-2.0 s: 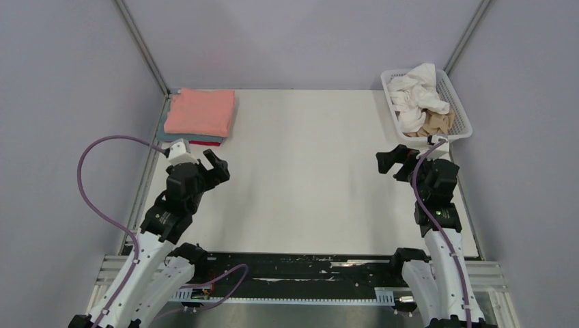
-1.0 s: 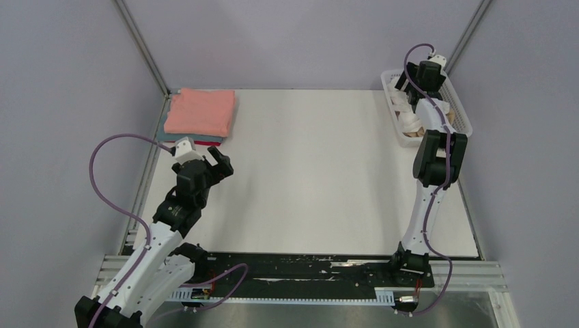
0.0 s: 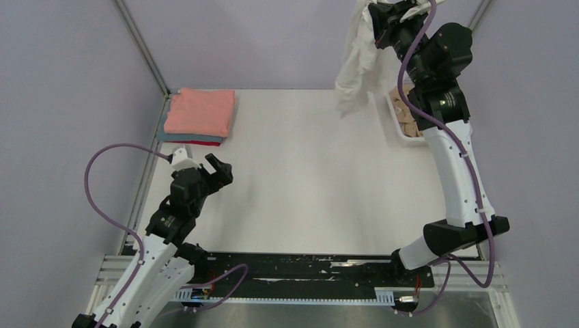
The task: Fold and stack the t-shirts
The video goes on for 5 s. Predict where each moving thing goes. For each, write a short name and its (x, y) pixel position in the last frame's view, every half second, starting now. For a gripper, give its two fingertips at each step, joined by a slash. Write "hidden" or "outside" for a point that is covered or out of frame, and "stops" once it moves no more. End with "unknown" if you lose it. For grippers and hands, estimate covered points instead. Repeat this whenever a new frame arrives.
white t-shirt: (365, 56) (305, 145) (303, 166) (303, 166) (303, 166) (305, 165) (302, 162) (317, 154) (348, 174) (348, 177) (326, 173)
robot's left gripper: (207, 175)/(229, 164) (207, 183)/(229, 172) (229, 196)/(251, 187) (242, 206)/(264, 197) (256, 188)/(263, 185) (259, 184)/(259, 184) (253, 164)/(253, 164) (213, 125)/(213, 125) (183, 145)/(183, 145) (202, 140)/(202, 140) (227, 158)/(232, 154)
robot's right gripper: (375, 5)/(376, 4) (344, 77)/(346, 77) (359, 149)/(386, 154) (370, 157)/(395, 169) (378, 157)/(399, 174) (376, 162)/(389, 174) (377, 142)/(378, 143) (443, 93)/(445, 93) (492, 100)/(494, 100) (453, 65)/(455, 65) (373, 97)/(374, 97)

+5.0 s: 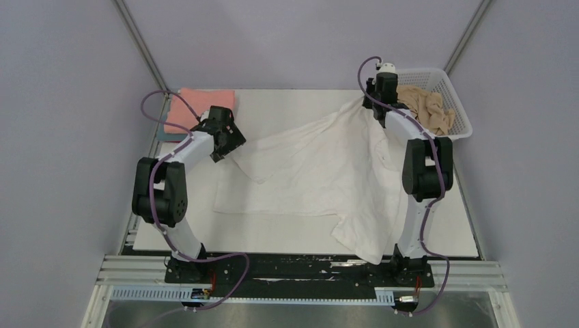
white t-shirt: (326, 173) (326, 173) (326, 173) (326, 173) (326, 173) (324, 170) (317, 161) (317, 146) (298, 135) (314, 151) (306, 173)
robot's left gripper: (223, 156)/(241, 144) (218, 156)/(237, 141) (212, 216)/(230, 199) (228, 200)/(228, 200) (227, 201)/(227, 201) (225, 199)/(225, 199) (232, 189)/(232, 189) (225, 151)/(225, 151) (178, 116)/(178, 116) (143, 143)/(143, 143) (167, 135)/(167, 135)
robot's right gripper: (366, 97)/(371, 98) (349, 101)/(375, 105) (367, 154)/(390, 167) (359, 183)/(384, 195) (354, 228)/(376, 235) (357, 244)/(368, 248) (361, 200)/(362, 200) (368, 137)/(369, 138) (414, 87)/(415, 87) (500, 77)/(502, 76) (438, 60)/(440, 60)

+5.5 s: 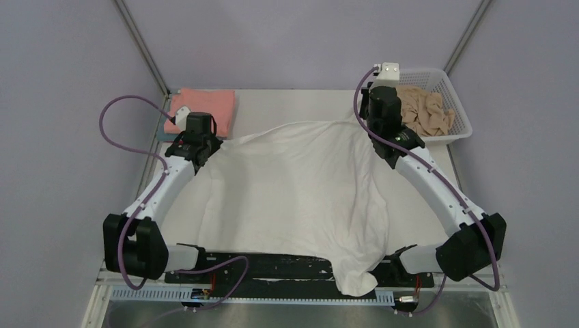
white t-shirt: (299, 195) (299, 185) (299, 178) stops
robot's left gripper: (214, 143)/(214, 143) (225, 123)/(225, 123) (225, 119)/(241, 105) (227, 119)/(248, 106) (240, 174)/(261, 164) (240, 175)/(260, 165) stops
robot's right gripper: (371, 97)/(372, 97) (361, 99)/(362, 99) (342, 92)/(363, 95) (334, 102)/(356, 107) (325, 108)/(344, 115) (310, 76)/(326, 82) (324, 88)/(344, 95) (324, 106)/(343, 114) (311, 92)/(329, 99) (310, 96)/(330, 102) (320, 99)/(340, 106)

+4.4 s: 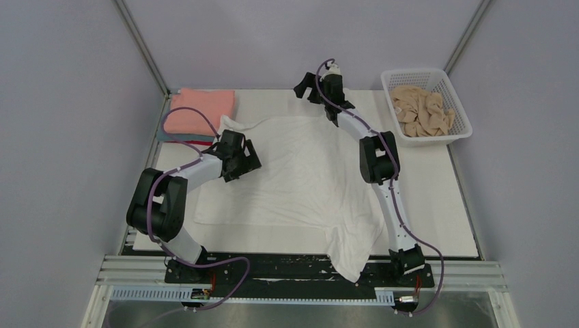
white t-shirt: (299, 177) (299, 177) (299, 177) (299, 175) (299, 174) (299, 174) (304, 169) (309, 159) stops
robot's left gripper: (238, 176)/(259, 166) (236, 176)/(257, 167) (237, 178)/(258, 169) (237, 178)/(258, 169) (237, 178)/(258, 169) (232, 172)/(254, 162) (233, 181)/(255, 172) (240, 165)/(261, 156) (229, 164)/(251, 154) (206, 214)/(226, 197) (212, 210)/(224, 198)
robot's right gripper: (299, 88)/(317, 93) (321, 98)/(342, 105) (319, 103)/(339, 110) (309, 97)/(327, 105) (290, 99)/(308, 104) (325, 118)/(349, 121) (343, 151)/(367, 157) (352, 130)/(374, 138) (346, 136)/(371, 141) (357, 161)/(381, 172) (357, 163)/(381, 174)

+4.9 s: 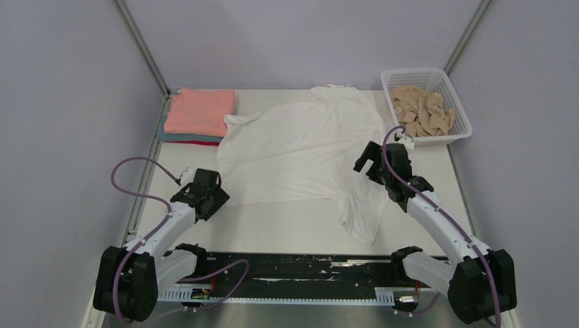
white t-shirt: (310, 157) (310, 157) (310, 157) (309, 159) (305, 162) (302, 166) (303, 157) (303, 152) stops
robot's left gripper: (212, 211)/(224, 198) (219, 197)/(219, 197) (216, 200)/(216, 200) (216, 201)/(216, 201) (205, 212)/(205, 212) (207, 209)/(207, 209) (214, 188)/(214, 188) (207, 177)/(207, 177) (204, 182)/(214, 164) (212, 162)/(226, 142) (229, 182)/(248, 168)
robot's right gripper: (357, 162)/(381, 174) (359, 171)/(384, 182) (347, 218)/(369, 222) (357, 231)/(363, 232) (368, 229)/(369, 230) (370, 230)/(372, 230) (368, 176)/(369, 176) (363, 150)/(364, 151) (356, 139)/(359, 140) (345, 138)/(369, 145) (331, 156)/(352, 164)

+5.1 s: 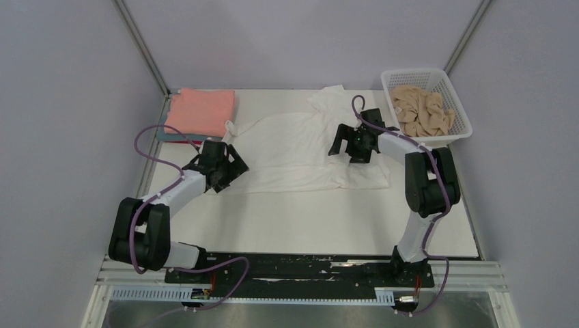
white t-shirt: (303, 151) (303, 151) (303, 154) (303, 161) (307, 193) stops
robot's left gripper: (229, 183)/(247, 169) (225, 186)/(244, 172) (242, 164)/(260, 151) (250, 176)/(266, 163) (251, 211)/(267, 199) (239, 212)/(257, 198) (219, 187)/(236, 171) (221, 184)/(232, 173) (220, 171)/(229, 163) (226, 165)/(226, 165) (223, 169)/(223, 169)
robot's right gripper: (329, 154)/(350, 161) (310, 120)/(330, 127) (326, 142)/(348, 150) (335, 172)/(358, 180) (347, 205)/(369, 215) (351, 199)/(373, 211) (352, 166)/(375, 178) (351, 163)/(375, 173) (353, 162)/(376, 173) (353, 159)/(376, 170) (343, 125)/(368, 133)

